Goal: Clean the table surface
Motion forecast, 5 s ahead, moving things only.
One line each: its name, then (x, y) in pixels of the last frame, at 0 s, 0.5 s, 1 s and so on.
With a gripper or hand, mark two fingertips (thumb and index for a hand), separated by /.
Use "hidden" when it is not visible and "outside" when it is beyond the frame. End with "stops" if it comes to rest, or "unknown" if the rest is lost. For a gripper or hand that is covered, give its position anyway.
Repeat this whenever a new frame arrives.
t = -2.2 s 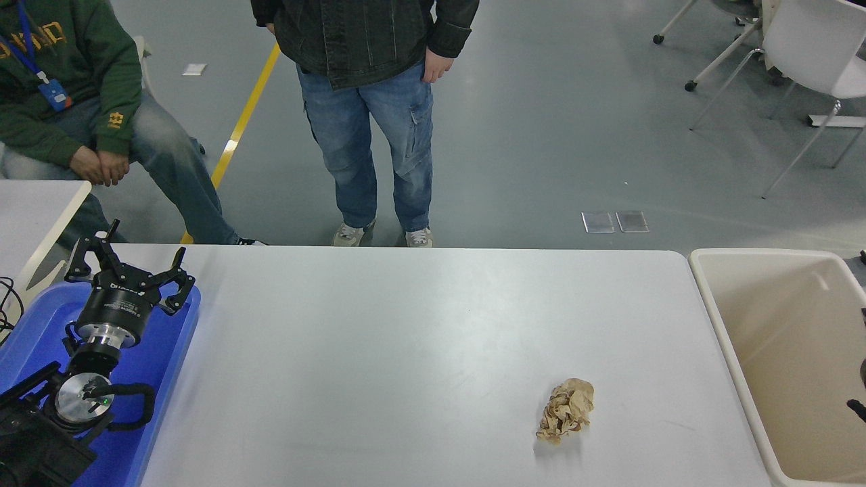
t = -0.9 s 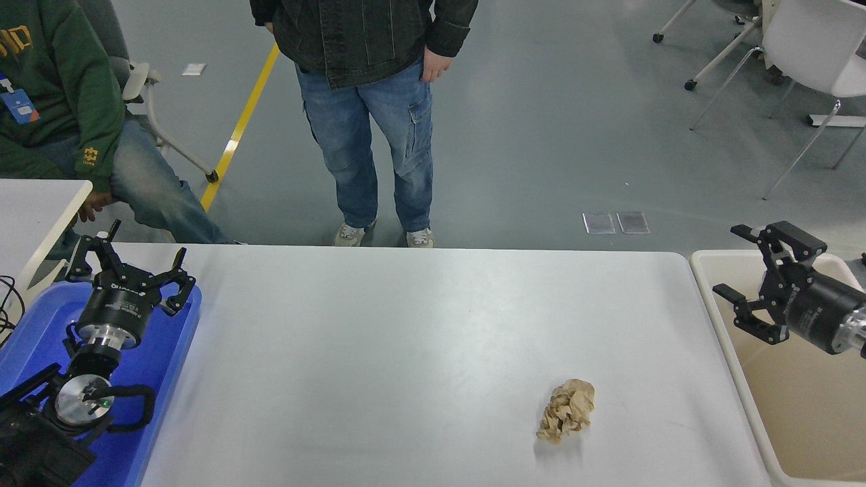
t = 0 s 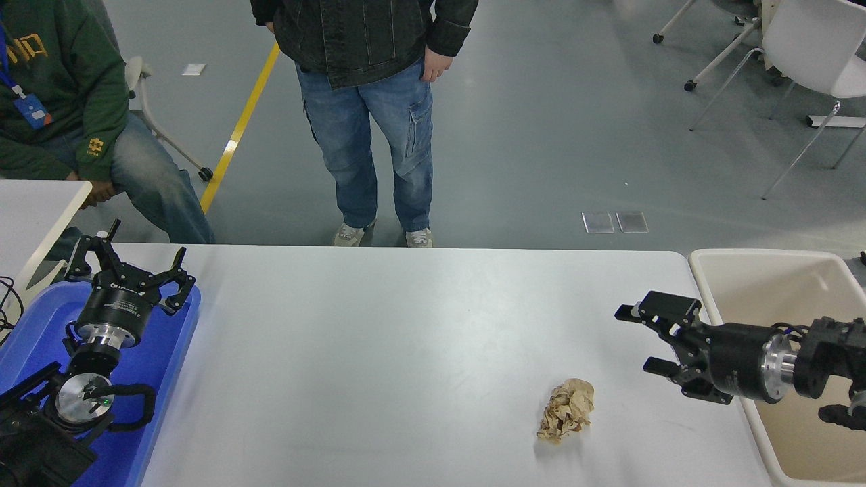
crumpled brown paper: (566, 410) (566, 410) (566, 410) (566, 410) (566, 410) (566, 412) (565, 412) (559, 406) (572, 388) (625, 346) (675, 300)
robot's right gripper: (616, 307)/(638, 355) (578, 336)/(607, 386) (548, 357)/(577, 409) (540, 370)/(570, 423) (544, 385)/(579, 431) (531, 377)/(565, 421) (533, 383)/(567, 423) (545, 404)/(545, 404) (561, 388)/(561, 388) (621, 349)/(621, 349) (670, 291)/(670, 291)

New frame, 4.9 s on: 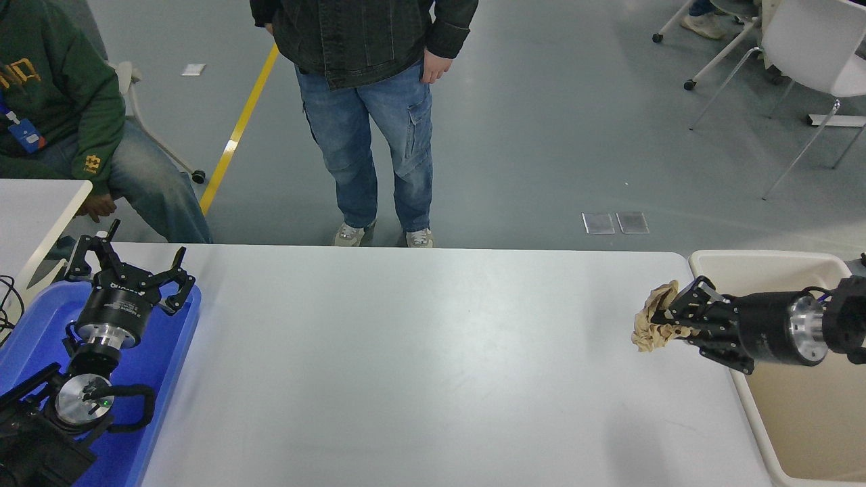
crumpled brown paper: (659, 317) (728, 260) (806, 251) (843, 270) (851, 313) (849, 345) (837, 350) (826, 342) (820, 337) hidden hidden
seated person's left hand (as seen in image): (88, 203)/(91, 219) (88, 203)/(91, 219) (88, 203)/(91, 219) (88, 203)/(91, 219) (88, 203)/(91, 219) (88, 203)/(91, 219) (88, 203)/(92, 219) (91, 201)/(96, 218) (92, 200)/(99, 218) (106, 182)/(106, 199) (167, 136)/(167, 150)
seated person's right hand (as seen in image): (85, 204)/(87, 216) (85, 204)/(87, 216) (85, 204)/(87, 216) (85, 204)/(87, 216) (85, 204)/(87, 216) (85, 204)/(87, 216) (85, 204)/(87, 216) (86, 201)/(87, 214) (86, 199)/(85, 213) (105, 185)/(111, 200) (169, 142)/(179, 157)
robot's right gripper: (659, 309)/(659, 309) (719, 254)/(719, 254) (806, 245)/(806, 245) (853, 272)/(853, 272) (861, 313)/(861, 313) (856, 349)/(856, 349) (839, 343)/(839, 343) (848, 307)/(835, 359) (845, 302)/(832, 353) (845, 301)/(832, 352) (827, 285)/(799, 331)

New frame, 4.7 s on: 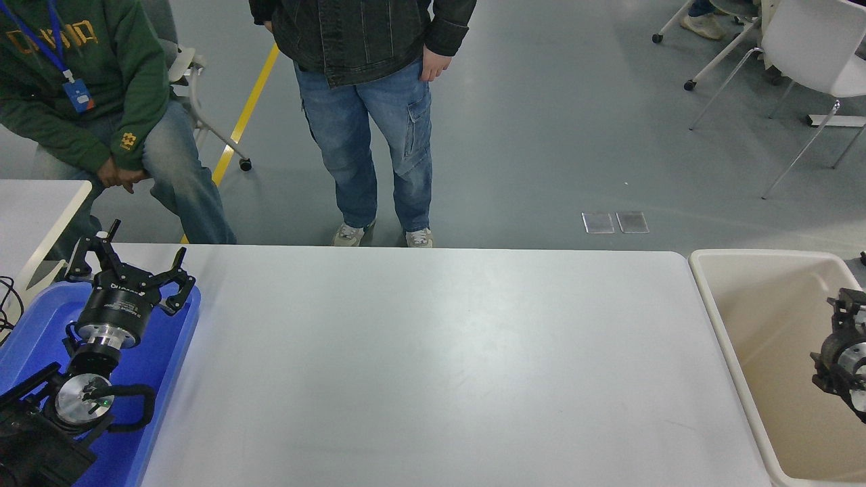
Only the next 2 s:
seated person's left hand (as seen in image): (115, 170)/(111, 187) (203, 113)/(205, 125) (238, 88)/(237, 100) outside outside
seated person's right hand (as seen in image): (118, 176)/(130, 191) (205, 120)/(213, 133) (237, 89)/(240, 100) outside outside
robot's right gripper: (839, 297)/(824, 348) (810, 268)/(776, 311) (731, 217)/(690, 258) (678, 194)/(632, 231) (665, 206)/(620, 242)

